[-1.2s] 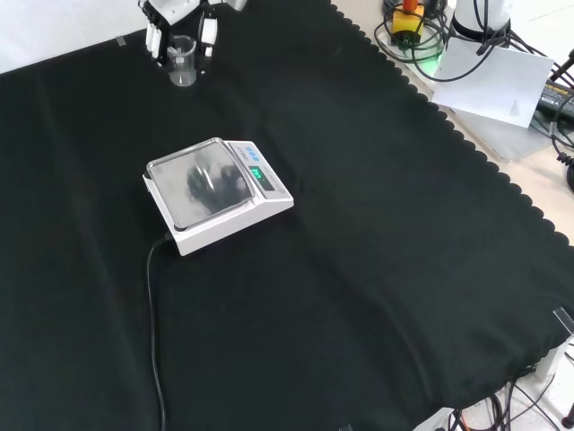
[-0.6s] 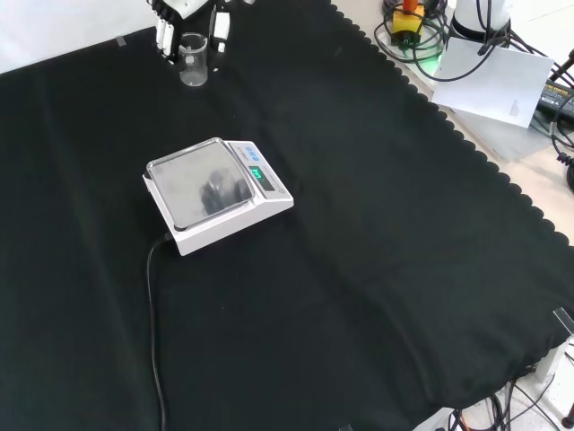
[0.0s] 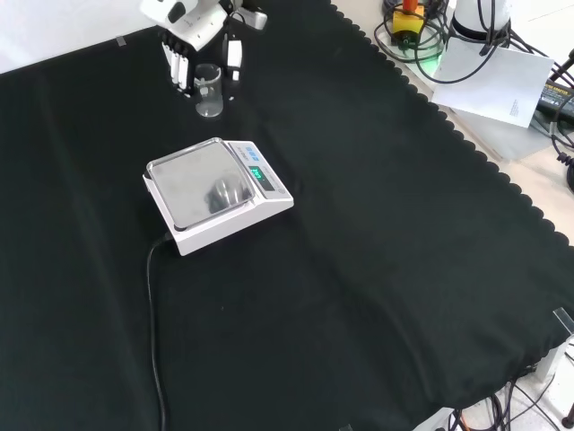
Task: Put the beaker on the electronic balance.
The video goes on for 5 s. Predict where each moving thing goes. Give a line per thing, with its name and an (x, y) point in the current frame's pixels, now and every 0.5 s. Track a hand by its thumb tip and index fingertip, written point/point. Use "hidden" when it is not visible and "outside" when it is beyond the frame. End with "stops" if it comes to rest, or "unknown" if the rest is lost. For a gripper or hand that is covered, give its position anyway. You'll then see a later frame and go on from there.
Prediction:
clear glass beaker: (209, 91) (213, 112) (216, 136) (206, 149) (199, 154) (200, 154) (200, 154) (210, 152) stops
white and black robot hand: (231, 97)/(196, 100) (237, 117)/(202, 123) (239, 137)/(205, 148) (226, 150)/(195, 162) (218, 154)/(187, 165) (219, 154)/(187, 165) (220, 154)/(188, 165) (229, 150)/(176, 168) (233, 149)/(184, 168) (236, 152)/(201, 164) (232, 156)/(200, 166)

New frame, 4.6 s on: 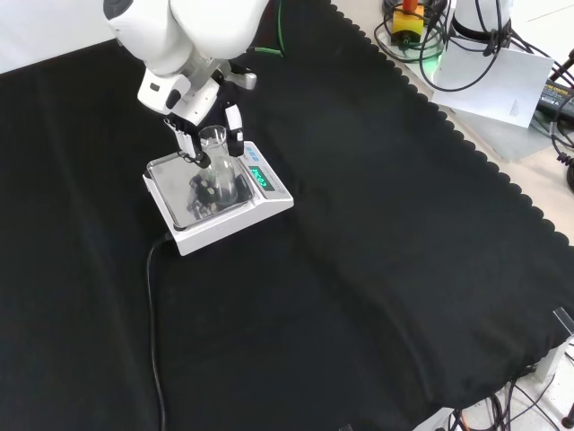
clear glass beaker: (216, 150) (212, 153) (209, 156) (210, 158) (213, 160) (218, 163) (221, 163) (217, 161) stops
white and black robot hand: (236, 153)/(205, 163) (231, 157)/(199, 166) (229, 160)/(196, 169) (229, 163)/(194, 170) (231, 163)/(184, 171) (236, 163)/(161, 179) (238, 158)/(159, 177) (244, 159)/(169, 178) (249, 157)/(176, 175) (248, 142)/(168, 154) (248, 133)/(163, 142)

